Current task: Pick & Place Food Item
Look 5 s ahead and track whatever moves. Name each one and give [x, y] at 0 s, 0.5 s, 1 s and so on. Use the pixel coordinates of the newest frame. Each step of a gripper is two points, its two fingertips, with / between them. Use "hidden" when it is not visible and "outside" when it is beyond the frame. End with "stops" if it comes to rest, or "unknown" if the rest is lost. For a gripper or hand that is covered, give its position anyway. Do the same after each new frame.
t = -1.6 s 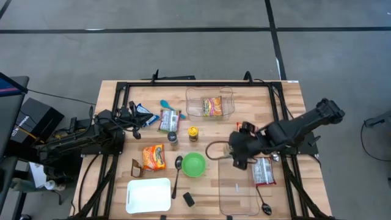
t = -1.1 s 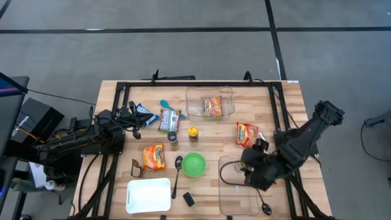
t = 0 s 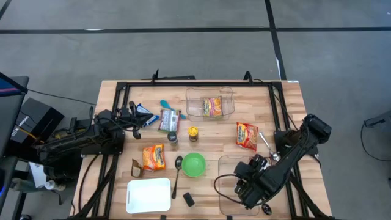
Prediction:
robot's right gripper: [240, 176]/[246, 166] [239, 172]/[248, 164] [238, 170]/[247, 163] [236, 171]/[246, 164] [237, 171]/[247, 163] [236, 171]/[247, 163] [234, 174]/[247, 163] [234, 171]/[245, 159] [221, 156]/[232, 141] [214, 151]/[223, 135] [215, 142]/[225, 127]

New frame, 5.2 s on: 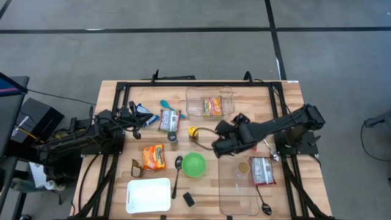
robot's right gripper: [221, 135]/[231, 122] [223, 131]/[231, 116] [212, 134]/[216, 121] [219, 130]/[223, 121] [221, 132]/[225, 124] [236, 133]/[242, 128] [239, 135]/[246, 129] [236, 136]/[243, 131] stops

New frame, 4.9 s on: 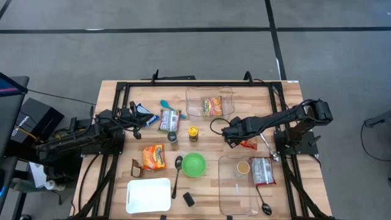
red snack bag: [247, 136] [246, 135] [246, 135] [245, 134] [241, 128] [233, 112] [227, 101] [223, 99] stops
robot's right gripper: [238, 136]/[243, 132] [240, 134]/[242, 133] [239, 132]/[239, 132] [240, 131]/[240, 131] [240, 125]/[240, 125] [233, 109]/[233, 109] [224, 93]/[224, 93] [220, 92]/[220, 92] [221, 93]/[221, 93] [221, 94]/[221, 94] [221, 97]/[221, 97]

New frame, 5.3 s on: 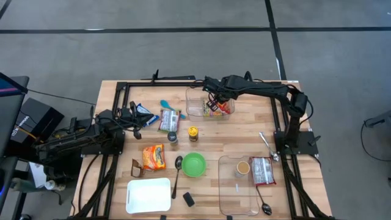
robot's right gripper: [221, 97]/[222, 96] [221, 98]/[224, 96] [220, 96]/[223, 93] [217, 97]/[218, 97] [214, 110]/[214, 109] [192, 126]/[192, 125] [188, 118]/[188, 117] [198, 115]/[198, 114] [217, 117]/[217, 116] [222, 119]/[222, 118] [220, 119]/[221, 118]

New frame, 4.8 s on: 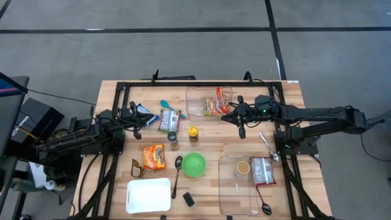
robot's left gripper: [154, 115]/[154, 115] [154, 114]/[154, 114] [153, 126]/[153, 126] [160, 131]/[160, 131] [167, 139]/[167, 139] [167, 142]/[167, 142] [166, 141]/[166, 141] [166, 139]/[166, 143] [167, 136]/[167, 144] [171, 137]/[171, 146] [176, 138]/[176, 147]

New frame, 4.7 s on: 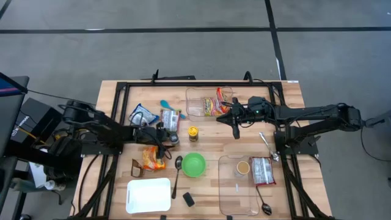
robot's left gripper: [174, 138]/[175, 146] [176, 138]/[176, 147] [177, 137]/[177, 147] [177, 136]/[177, 147] [178, 137]/[178, 147] [178, 138]/[178, 148] [178, 139]/[179, 147] [178, 139]/[179, 146] [179, 139]/[179, 146] [181, 132]/[181, 140] [177, 127]/[178, 135]

